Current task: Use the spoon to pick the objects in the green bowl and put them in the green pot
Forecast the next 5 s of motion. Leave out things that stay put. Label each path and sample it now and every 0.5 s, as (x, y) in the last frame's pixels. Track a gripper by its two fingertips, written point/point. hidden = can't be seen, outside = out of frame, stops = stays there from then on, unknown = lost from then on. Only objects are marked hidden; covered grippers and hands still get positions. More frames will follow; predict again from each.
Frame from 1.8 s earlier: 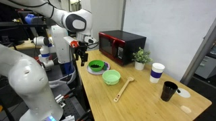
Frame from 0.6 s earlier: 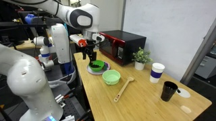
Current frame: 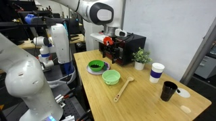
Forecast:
gripper: (114, 63)/(105, 58) (113, 62)/(104, 57) (121, 67)/(111, 62) (130, 74)/(119, 69) (128, 80)/(119, 75) (128, 80)/(118, 75) (129, 79)/(119, 75) (132, 82)/(122, 78) (133, 85)/(123, 81) (133, 85)/(123, 82) (131, 87)/(121, 84)

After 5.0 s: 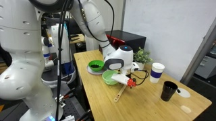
wooden spoon: (124, 89) (124, 89) (124, 89) (124, 89) (124, 89) (126, 89) (130, 87) (125, 74) (118, 63) (114, 59) (113, 58)
gripper: (131, 87)/(121, 84) (131, 89)/(121, 85) (130, 89)/(120, 85) (129, 89)/(121, 86) (126, 88)/(124, 87) (128, 88)/(125, 88) (133, 87)/(130, 86) (131, 73)/(127, 73) (119, 63)/(116, 64) (115, 59)/(112, 60) (115, 59)/(112, 60)

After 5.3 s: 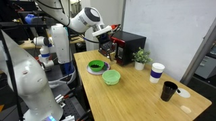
wooden spoon: (113, 58) (114, 58) (111, 52) (107, 47) (107, 48) (106, 51) (105, 53) (103, 51) stops
gripper: (115, 59)/(112, 60) (116, 59)/(113, 60) (115, 49)/(113, 50) (107, 46)/(106, 48) (107, 49)/(106, 51) (106, 52)/(105, 53) (106, 54)/(105, 55) (104, 52)/(103, 53) stops

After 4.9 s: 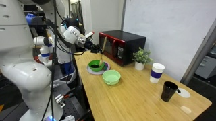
wooden spoon: (103, 51) (103, 51) (102, 52) (101, 53) (99, 53) (98, 53) (98, 53) (102, 54) (102, 54) (100, 54) (100, 55)
lavender plate: (99, 68) (99, 68) (99, 68) (99, 68) (99, 68) (98, 67) (98, 67) (98, 67) (97, 67) (96, 67) (94, 66)
purple and green plush toy: (105, 66) (105, 66) (105, 66) (105, 66) (105, 66) (105, 65) (104, 65) (104, 65) (104, 65) (102, 65) (101, 65)
small dark beans: (96, 66) (96, 66) (96, 66) (96, 66) (96, 66) (95, 65) (95, 65) (95, 65) (94, 65) (93, 64) (91, 64)
gripper: (104, 52)/(103, 53) (104, 53)/(103, 54) (103, 54)/(102, 55) (102, 54)/(102, 55) (101, 54)/(101, 54) (97, 54)/(97, 54) (99, 54)/(99, 54) (102, 55)/(102, 55) (101, 55)/(102, 55) (100, 54)/(100, 55) (99, 55)/(99, 56)

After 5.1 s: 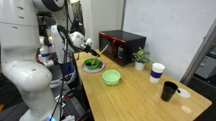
wooden spoon: (100, 55) (101, 57) (103, 59) (103, 58) (103, 57) (104, 56) (105, 56) (108, 57) (109, 57) (109, 57) (115, 58)
small dark beans: (90, 64) (91, 65) (92, 65) (92, 63) (92, 62) (92, 59) (93, 58) (96, 57) (96, 57) (97, 57) (101, 56)
gripper: (99, 56)/(99, 56) (99, 58)/(100, 59) (102, 60)/(102, 61) (103, 58)/(104, 59) (103, 57)/(103, 58) (103, 56)/(103, 57) (105, 56)/(105, 57) (108, 57)/(108, 58) (109, 57)/(108, 58) (109, 57)/(108, 58) (115, 57)/(114, 59)

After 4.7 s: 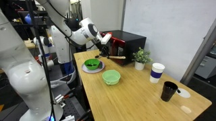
wooden spoon: (110, 57) (117, 58) (124, 61) (126, 64) (128, 65) (127, 67) (125, 71) (126, 70) (123, 64) (122, 60) (122, 59)
small dark beans: (97, 57) (104, 56) (109, 56) (111, 60) (112, 62) (112, 66) (111, 70) (113, 72) (112, 71) (112, 71) (112, 79)
gripper: (110, 57)/(109, 58) (118, 57)/(117, 59) (124, 60)/(122, 61) (126, 63)/(125, 65) (128, 63)/(127, 65) (126, 66)/(125, 68) (124, 70)/(122, 72) (126, 70)/(125, 72) (124, 64)/(123, 66) (122, 61)/(122, 63) (123, 60)/(122, 61)

